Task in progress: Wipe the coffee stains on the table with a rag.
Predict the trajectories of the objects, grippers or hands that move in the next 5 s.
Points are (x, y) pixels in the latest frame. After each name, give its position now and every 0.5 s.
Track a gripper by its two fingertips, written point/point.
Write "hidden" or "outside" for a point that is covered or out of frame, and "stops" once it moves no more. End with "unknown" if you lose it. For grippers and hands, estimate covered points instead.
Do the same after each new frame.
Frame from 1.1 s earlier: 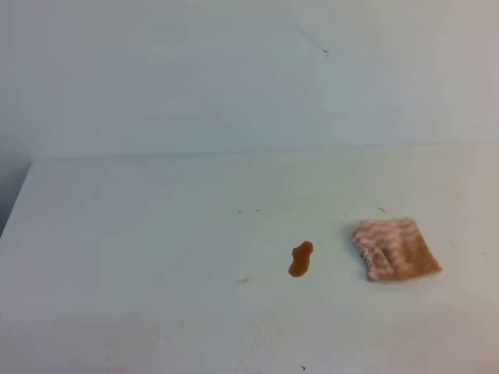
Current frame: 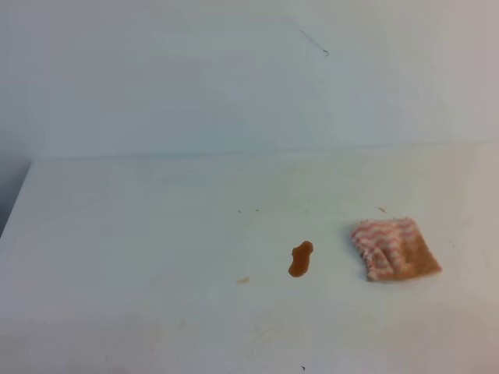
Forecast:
pink striped stained rag: (395, 250) (395, 250) (395, 250) (395, 250) (395, 250) (395, 250) (395, 250) (397, 250) (347, 251) (285, 253) (296, 264)
black robot gripper: outside outside outside outside outside (432, 237)/(427, 224) (393, 243)/(380, 227) (391, 257)/(371, 241) (338, 259)/(324, 246) (270, 262)/(263, 252) (271, 274)/(264, 264)

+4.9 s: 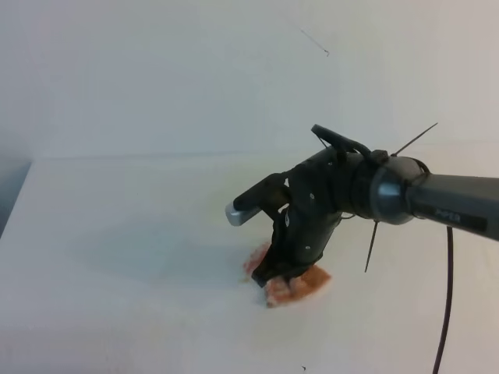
pink striped stained rag: (286, 273) (331, 238) (364, 225) (385, 216) (384, 233) stops
black robot gripper: (261, 285)/(254, 275) (308, 243)/(302, 234) (345, 224)/(339, 215) (372, 212)/(366, 203) (394, 187)/(385, 169) (415, 132)/(409, 118) outside outside outside outside outside

